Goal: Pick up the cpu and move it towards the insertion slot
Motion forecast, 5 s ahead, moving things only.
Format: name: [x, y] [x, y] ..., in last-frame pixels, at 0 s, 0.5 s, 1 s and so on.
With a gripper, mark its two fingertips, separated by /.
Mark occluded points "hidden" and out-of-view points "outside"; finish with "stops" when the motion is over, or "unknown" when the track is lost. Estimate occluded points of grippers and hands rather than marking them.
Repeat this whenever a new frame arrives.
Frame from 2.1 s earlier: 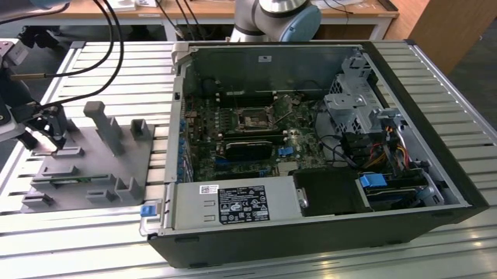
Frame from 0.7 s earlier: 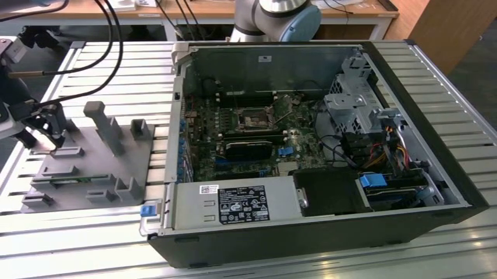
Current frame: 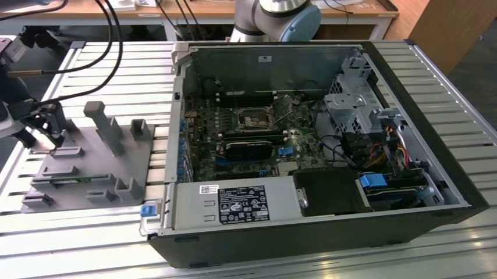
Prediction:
silver CPU chip: [43, 143] [43, 143] [42, 142] [42, 142] [41, 141] [40, 141] [39, 139] [38, 138] stops

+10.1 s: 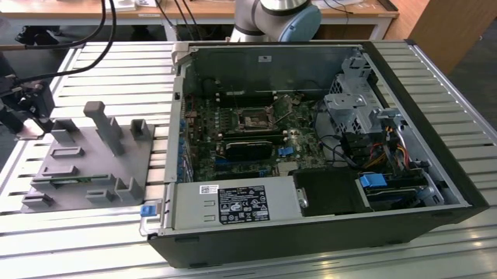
silver CPU chip: [30, 129] [30, 128] [29, 127] [28, 126] [27, 125] [26, 123] [24, 122] [23, 120] [21, 118] [19, 116] [18, 115]
gripper: [46, 129]/[20, 129] [46, 128]/[19, 128] [45, 127]/[18, 128] [45, 126]/[18, 127] [44, 125]/[18, 126] [44, 124]/[17, 124] [41, 121]/[14, 122] [40, 119]/[12, 120] [38, 118]/[10, 118] [37, 116]/[9, 116] [36, 115]/[7, 115]

